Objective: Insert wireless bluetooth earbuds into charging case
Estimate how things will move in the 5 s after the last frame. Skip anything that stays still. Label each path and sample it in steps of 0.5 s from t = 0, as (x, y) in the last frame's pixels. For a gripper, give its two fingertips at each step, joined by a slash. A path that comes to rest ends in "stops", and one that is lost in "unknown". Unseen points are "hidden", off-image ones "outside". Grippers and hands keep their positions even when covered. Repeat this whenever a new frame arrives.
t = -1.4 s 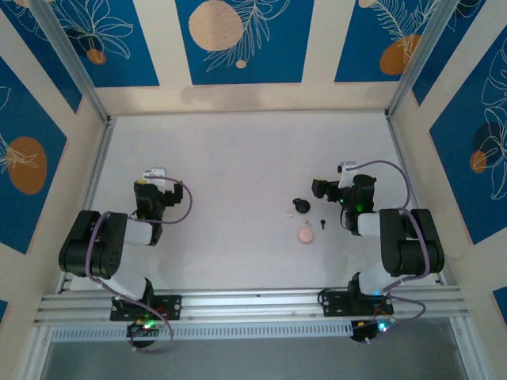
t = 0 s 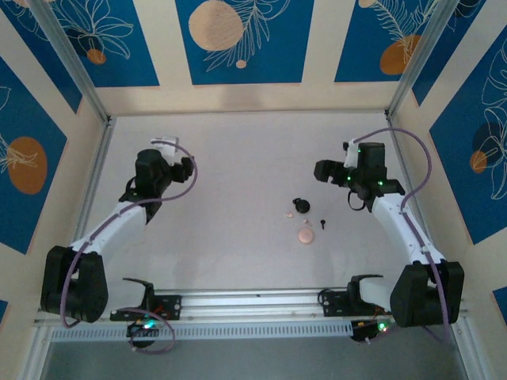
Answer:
pink round charging case: (306, 235) (306, 235) (307, 236) (304, 230) (295, 215) (268, 198) (249, 198) (246, 200) (248, 204) (251, 212) (252, 218)
robot's left gripper: (168, 152)/(189, 155) (183, 178)/(201, 180) (186, 183)/(203, 185) (187, 184)/(203, 185) (214, 185)/(226, 193) (240, 195)/(247, 208) (243, 191)/(250, 203) (245, 191)/(249, 198) (245, 197)/(248, 201) (249, 213)/(250, 218) (250, 220)/(250, 224)
robot's right gripper: (325, 166)/(350, 171) (302, 221)/(322, 226) (305, 232)/(323, 236) (307, 234)/(320, 236) (294, 209)/(305, 214) (266, 189)/(272, 194) (248, 188)/(254, 193) (246, 187)/(251, 192) (253, 186)/(265, 190) (267, 205)/(273, 193) (259, 220)/(258, 206)

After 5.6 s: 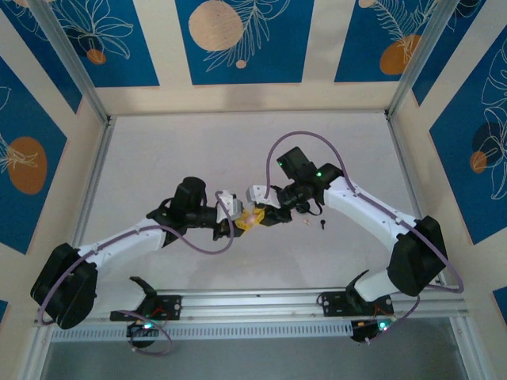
pink round charging case: (252, 218) (262, 215) (259, 211) (258, 213) (259, 211) (258, 212) (256, 216) stops
robot's left gripper: (251, 218)/(251, 225) (251, 210)/(253, 226) (254, 209)/(255, 221) (255, 213)/(255, 217) (256, 211)/(256, 214) (255, 208)/(255, 221) (251, 216)/(251, 228) (251, 222)/(251, 226) stops
robot's right gripper: (259, 218)/(258, 213) (266, 212)/(266, 208) (262, 208)/(262, 204) (264, 215)/(264, 204) (265, 214)/(264, 204) (262, 211)/(262, 207) (261, 220)/(261, 216) (260, 220)/(260, 215) (263, 207)/(265, 196) (286, 186)/(294, 180) (288, 212)/(298, 214)

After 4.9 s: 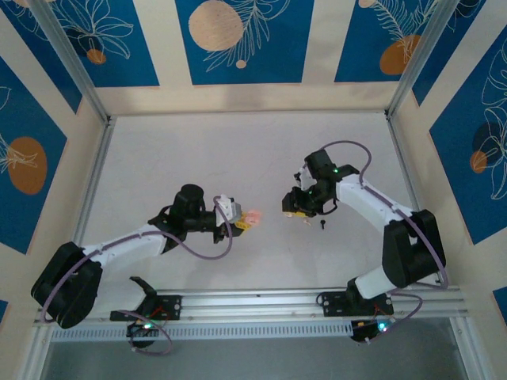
pink round charging case: (253, 218) (252, 218) (252, 218) (251, 218) (251, 218) (251, 218) (252, 217) (259, 211) (265, 205) (267, 201) (267, 200)
robot's left gripper: (249, 221)/(250, 225) (249, 221)/(250, 224) (249, 222)/(249, 225) (248, 222)/(249, 225) (248, 222)/(249, 225) (248, 222)/(249, 226) (248, 222)/(249, 226) (257, 216)/(258, 219) (264, 207)/(266, 210) (266, 205)/(268, 208) (266, 203)/(267, 206)
robot's right gripper: (290, 209)/(299, 211) (301, 216)/(311, 217) (307, 218)/(318, 218) (304, 223)/(315, 223) (308, 217)/(317, 215) (308, 221)/(315, 219) (311, 220)/(315, 219) (309, 208)/(313, 209) (297, 198)/(300, 199) (286, 187)/(289, 189) (279, 188)/(282, 190)

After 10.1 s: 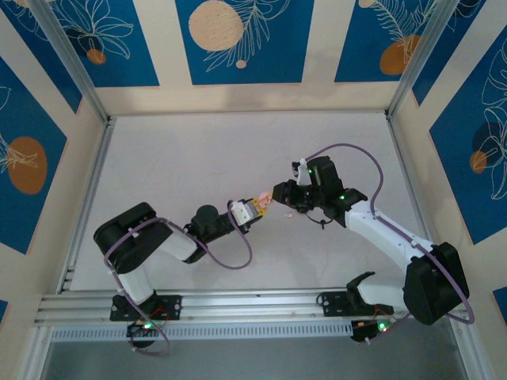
robot's right gripper: (276, 190)/(279, 191) (274, 193)/(276, 194) (275, 195)/(280, 198) (281, 187)/(289, 189) (277, 195)/(285, 195) (276, 194)/(281, 193) (275, 195)/(278, 195) (275, 199)/(277, 200) (275, 197)/(279, 199) (277, 190)/(286, 193) (288, 187)/(296, 182)

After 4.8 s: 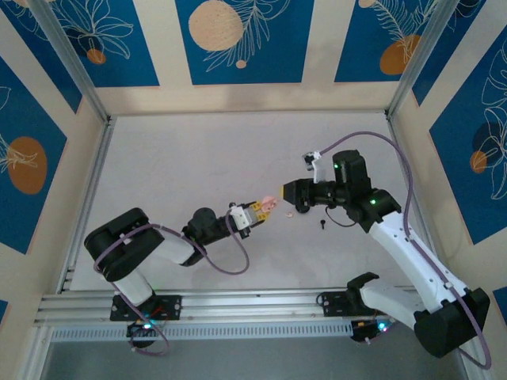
robot's right gripper: (285, 185)/(294, 185) (290, 205)/(294, 195) (288, 209)/(289, 202) (285, 209)/(286, 207) (285, 213)/(286, 208) (286, 212)/(287, 206) (286, 208)/(286, 202) (286, 205)/(286, 201) (286, 204)/(286, 198) (284, 204)/(284, 201) (283, 208)/(283, 205)

